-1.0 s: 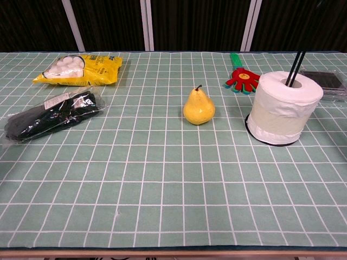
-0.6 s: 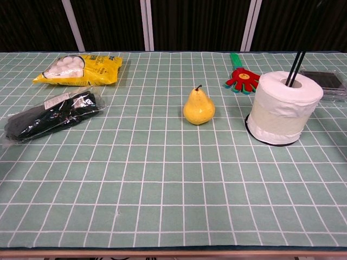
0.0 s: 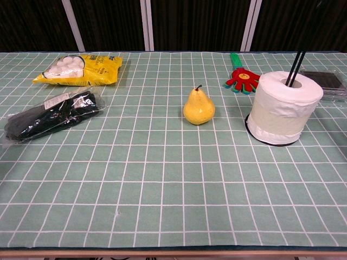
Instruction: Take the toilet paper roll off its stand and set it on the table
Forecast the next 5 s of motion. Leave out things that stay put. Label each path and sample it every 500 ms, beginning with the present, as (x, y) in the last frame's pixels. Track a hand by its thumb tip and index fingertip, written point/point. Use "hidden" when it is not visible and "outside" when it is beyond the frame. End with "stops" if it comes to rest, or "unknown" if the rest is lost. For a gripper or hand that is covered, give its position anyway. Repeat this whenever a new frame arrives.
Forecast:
white toilet paper roll: (284, 107) (284, 107) (284, 107) (284, 107) (281, 107) (280, 107) (278, 105) (279, 103) (291, 81) (324, 15) hidden
black wire roll stand: (282, 97) (282, 97) (282, 97) (282, 97) (282, 97) (282, 97) (280, 96) (280, 94) (281, 93) (298, 90) (299, 92)
black robot hand: outside outside (320, 117)/(332, 82) (308, 115)/(321, 84) (295, 113)/(305, 84) (284, 123)/(297, 94) (275, 109)/(286, 85) (275, 108)/(285, 83) (287, 85)/(298, 63) (343, 6)/(337, 0) outside

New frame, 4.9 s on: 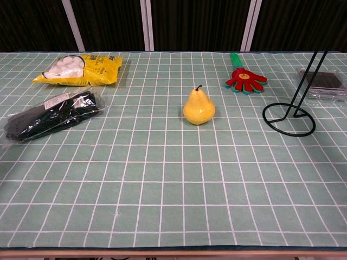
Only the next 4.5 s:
white toilet paper roll: hidden hidden hidden (340, 94) (301, 115) (311, 140) (312, 151) (314, 153) stops
black robot hand: outside outside outside outside (305, 127)/(311, 85) (319, 152)/(320, 107) (325, 165)/(326, 112) outside outside outside

